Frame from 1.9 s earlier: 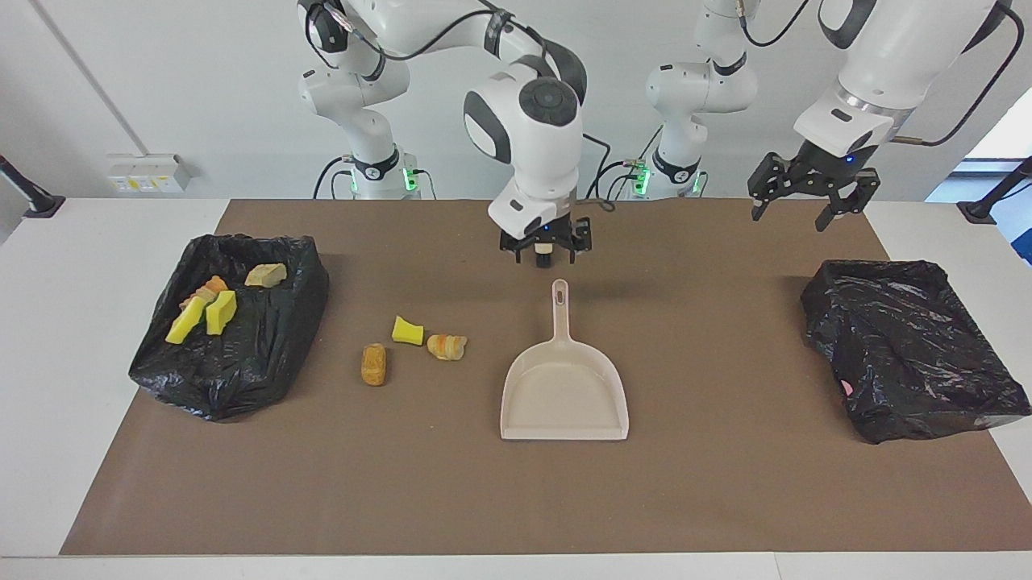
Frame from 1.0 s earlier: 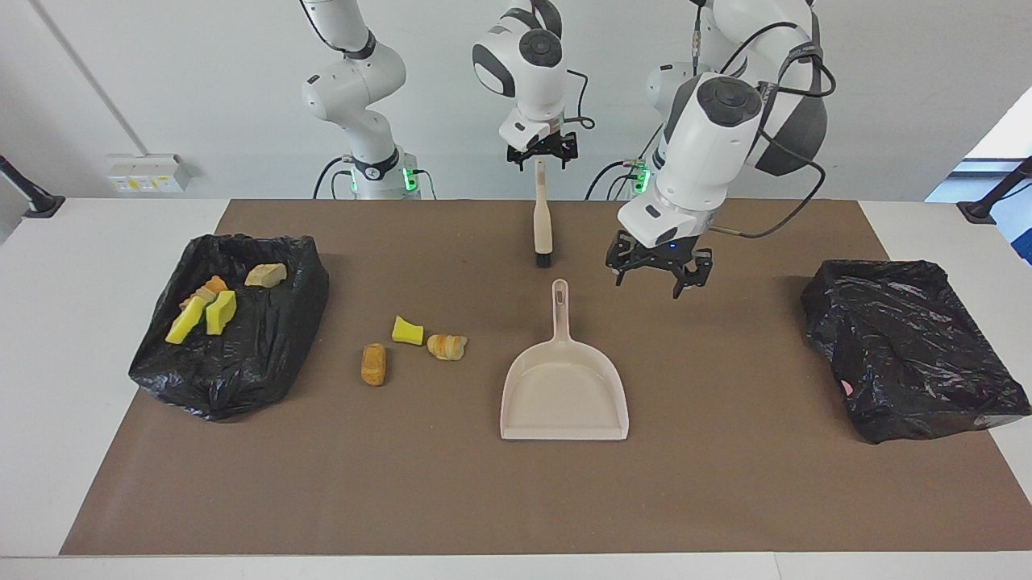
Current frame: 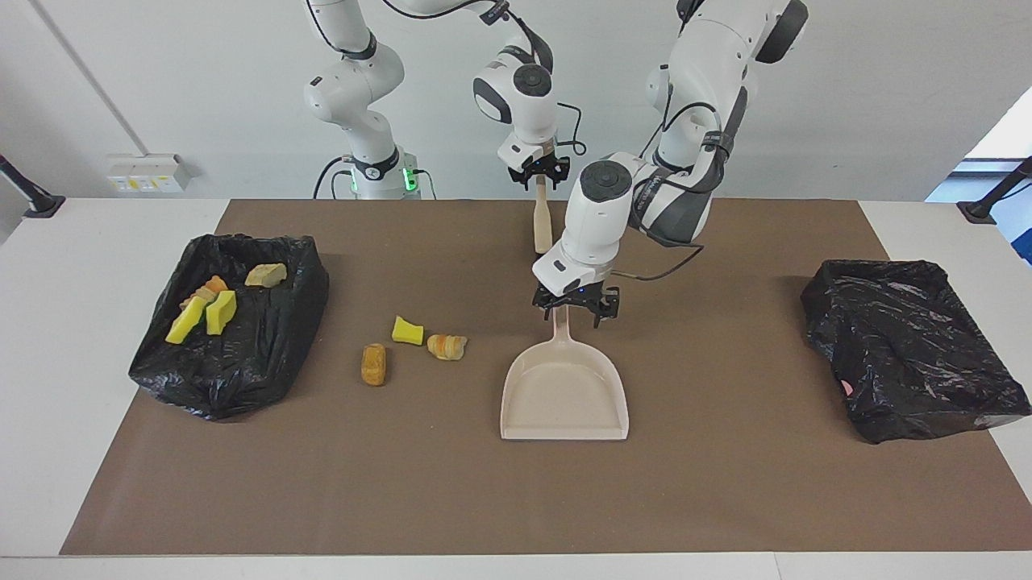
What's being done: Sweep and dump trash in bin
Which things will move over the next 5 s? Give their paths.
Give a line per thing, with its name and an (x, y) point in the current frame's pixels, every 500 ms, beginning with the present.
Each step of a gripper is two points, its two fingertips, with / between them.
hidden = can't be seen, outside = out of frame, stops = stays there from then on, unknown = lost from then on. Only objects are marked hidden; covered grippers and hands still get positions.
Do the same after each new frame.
wooden-handled brush: (543, 222) (541, 222) (518, 220) (456, 232) (385, 283) (339, 330) (369, 330) (414, 322) (470, 314) (483, 310) (468, 308)
beige dustpan: (564, 383) (564, 383) (559, 385) (561, 377) (558, 363) (549, 347) (539, 334) (540, 321) stops
yellow sponge piece: (408, 330) (408, 330) (408, 330) (408, 330) (408, 330) (408, 330) (412, 327) (439, 320) (534, 322) (551, 320) (547, 319)
brown bread roll: (374, 364) (374, 364) (374, 364) (374, 364) (374, 364) (374, 364) (395, 355) (434, 346) (489, 344) (506, 341) (492, 341)
small striped croissant: (447, 346) (447, 346) (447, 346) (447, 346) (447, 346) (447, 346) (447, 346) (465, 344) (519, 350) (538, 348) (542, 346)
robot's left gripper: (549, 318)/(594, 325) (544, 324)/(585, 330) (557, 329)/(572, 332) (580, 321)/(594, 327) (598, 316)/(609, 326) (597, 312)/(604, 324) (586, 305)/(592, 316) (589, 296)/(594, 307) stops
robot's right gripper: (527, 188)/(554, 187) (537, 193)/(547, 193) (513, 184)/(523, 184) (440, 182)/(451, 182) (367, 233)/(380, 234) (326, 283)/(340, 284) (361, 280)/(373, 281) (413, 271)/(425, 272) (475, 265)/(486, 265) (506, 259)/(517, 259) (465, 257)/(477, 256)

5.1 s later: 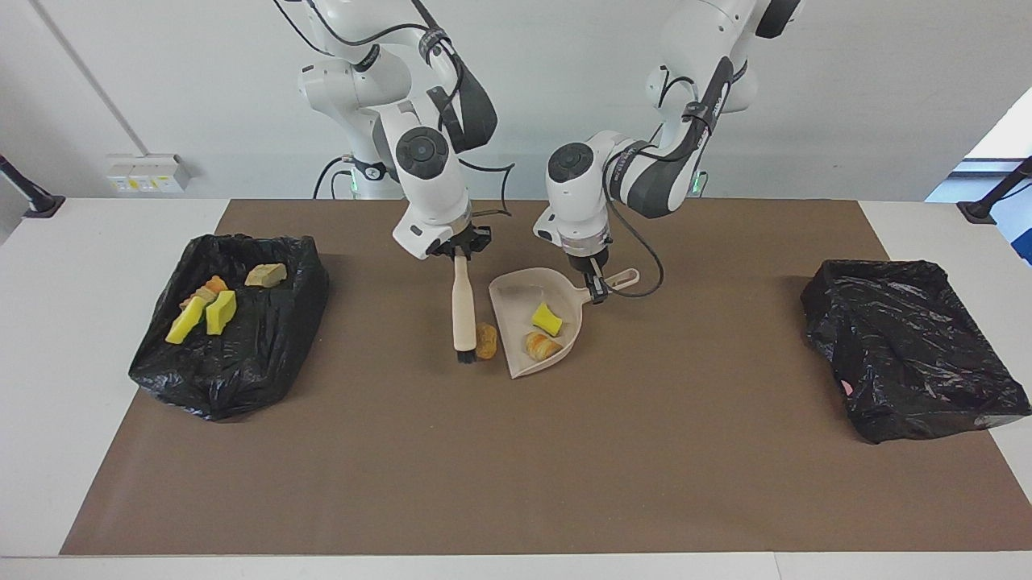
wooden-handled brush: (463, 308) (447, 322) (477, 323) (502, 307) (492, 283) (471, 254) (492, 234) (515, 235) stops
beige dustpan: (543, 316) (544, 316) (545, 314) (547, 314) (562, 319) (597, 327) (667, 320) (764, 302) (855, 283) (922, 290) (963, 296)
yellow sponge piece: (547, 319) (547, 319) (549, 317) (557, 319) (575, 324) (610, 331) (678, 325) (777, 305) (869, 284) (936, 291) (959, 303)
brown bread roll: (485, 342) (476, 341) (499, 334) (533, 306) (562, 300) (596, 307) (664, 298) (756, 280) (842, 261) (907, 267) (921, 279)
small striped croissant: (542, 346) (542, 346) (545, 345) (547, 342) (562, 346) (598, 354) (668, 349) (769, 331) (865, 312) (932, 319) (951, 332)
robot's left gripper: (593, 291)/(598, 303) (594, 291)/(598, 302) (595, 290)/(600, 302) (597, 291)/(602, 302) (612, 296)/(617, 308) (651, 303)/(656, 315) (718, 295)/(725, 308) (835, 273)/(844, 286) (918, 248)/(932, 260) (1002, 248)/(1017, 260) outside
robot's right gripper: (457, 258)/(469, 257) (423, 279)/(435, 277) (464, 277)/(475, 275) (506, 255)/(517, 252) (488, 238)/(500, 237) (476, 204)/(487, 205) (500, 187)/(511, 189) (526, 190)/(537, 191) (523, 199)/(534, 199) (519, 201)/(529, 201) (512, 203)/(533, 203)

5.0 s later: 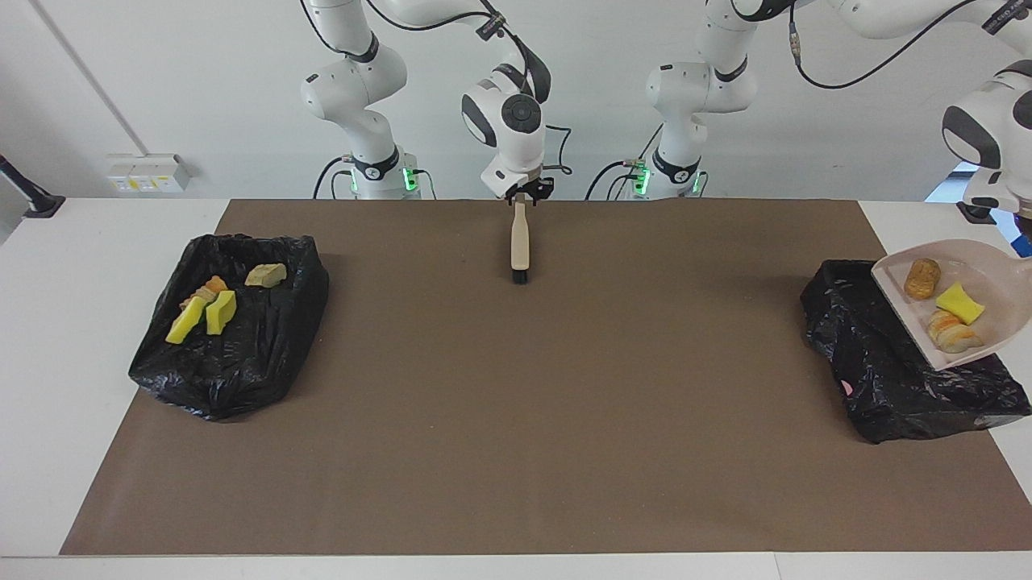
beige dustpan: (963, 296) (979, 290) (997, 282) (1006, 280) (990, 292) (965, 300) (939, 302) (902, 307) (815, 340) (724, 367) (634, 379)
yellow sponge piece: (959, 303) (967, 301) (984, 295) (992, 298) (958, 313) hidden hidden hidden hidden (919, 350) (919, 350)
brown bread roll: (921, 279) (873, 288) (856, 292) (856, 292) (856, 292) hidden hidden hidden hidden (856, 292) (856, 292)
small striped croissant: (951, 332) (923, 340) (881, 342) (869, 342) (869, 342) (869, 342) (869, 342) (869, 342) hidden (869, 342) (869, 342)
robot's left gripper: outside outside outside outside outside outside outside (969, 249)/(986, 261) (873, 280)/(890, 291) (746, 308)/(764, 315) (633, 319)/(649, 322)
robot's right gripper: (512, 203)/(533, 203) (504, 214)/(541, 215) (486, 235)/(527, 238) (441, 249)/(486, 255) (348, 232)/(398, 238) (305, 204)/(360, 212) (251, 158)/(309, 164) (212, 138)/(272, 145) (222, 149)/(280, 156) (228, 156)/(286, 160) (231, 161)/(288, 166)

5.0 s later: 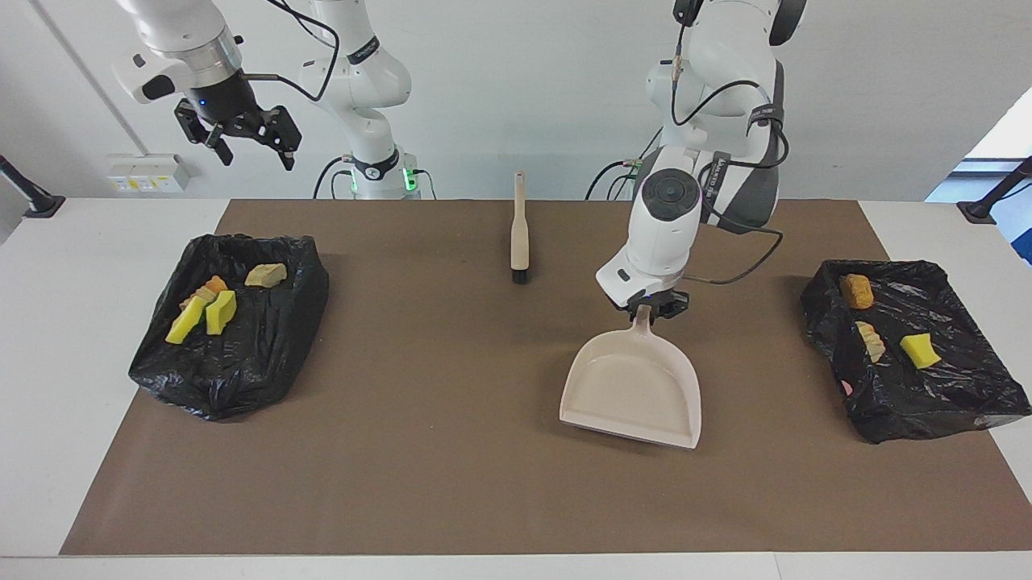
beige dustpan: (634, 379) (580, 372) (535, 385) (523, 379) (531, 396) stops
robot's left gripper: (633, 319)/(649, 322) (567, 314)/(583, 315) (522, 326)/(537, 327) (517, 323)/(532, 324) (517, 336)/(541, 336) (513, 335)/(559, 335) (574, 316)/(624, 312) (665, 265)/(720, 265) (735, 223)/(793, 226) (752, 193)/(810, 198) (765, 186)/(823, 191)
robot's right gripper: (231, 161)/(288, 166) (228, 177)/(285, 182) stops

